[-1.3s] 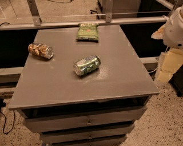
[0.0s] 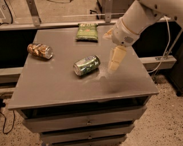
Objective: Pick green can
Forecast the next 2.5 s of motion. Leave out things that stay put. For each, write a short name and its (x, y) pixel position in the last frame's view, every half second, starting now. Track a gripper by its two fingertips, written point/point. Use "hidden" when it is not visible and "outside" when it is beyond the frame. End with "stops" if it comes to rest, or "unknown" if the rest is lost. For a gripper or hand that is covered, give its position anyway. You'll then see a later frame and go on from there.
green can: (87, 65) (87, 65) (87, 66) (87, 64) (90, 57) (92, 50)
robot gripper: (110, 72)/(104, 37) (99, 76)/(92, 42) (91, 78)/(86, 50) (88, 76)/(85, 54) (91, 68)/(89, 48) (94, 61)/(93, 41)

